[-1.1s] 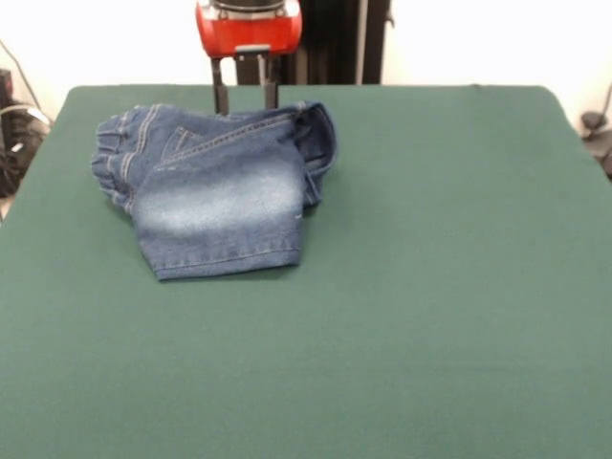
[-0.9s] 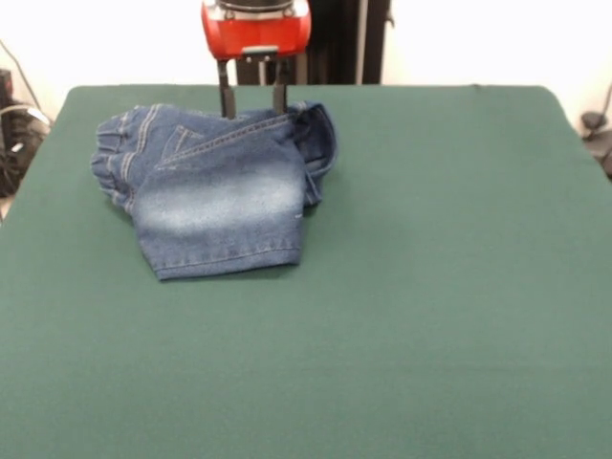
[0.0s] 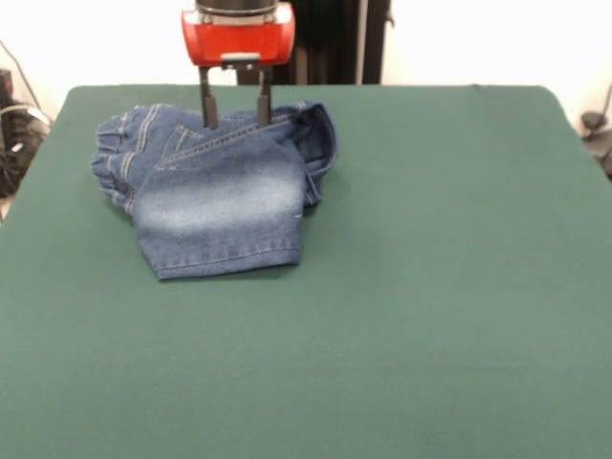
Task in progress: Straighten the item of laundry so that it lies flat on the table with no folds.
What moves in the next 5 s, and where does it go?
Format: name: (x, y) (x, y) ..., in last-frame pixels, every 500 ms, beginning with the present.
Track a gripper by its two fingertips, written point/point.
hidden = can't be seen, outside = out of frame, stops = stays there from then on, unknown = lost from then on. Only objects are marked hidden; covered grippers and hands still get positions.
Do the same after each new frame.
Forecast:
gripper: (257, 123)/(218, 124) (238, 147)/(200, 147) (254, 153)/(215, 150) (249, 129)/(210, 124) (242, 99)/(205, 90) (193, 100)/(163, 90) (185, 122)/(156, 110) (265, 124)/(232, 112) (256, 130)/(224, 118) (220, 150)/(192, 138) (236, 154)/(207, 143)

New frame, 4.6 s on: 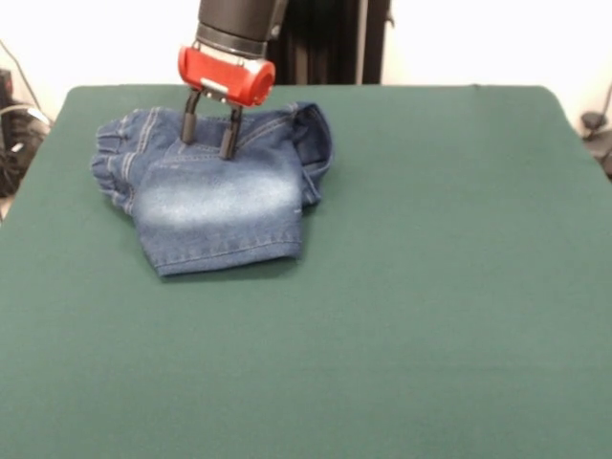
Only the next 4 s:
gripper: (224, 152)/(195, 140) (239, 154)/(210, 143) (277, 145)/(245, 134) (268, 137)/(268, 137) (275, 139)/(273, 139) (309, 149)/(276, 139) (334, 175)/(302, 165) (358, 189)/(326, 179) (422, 194)/(389, 184)

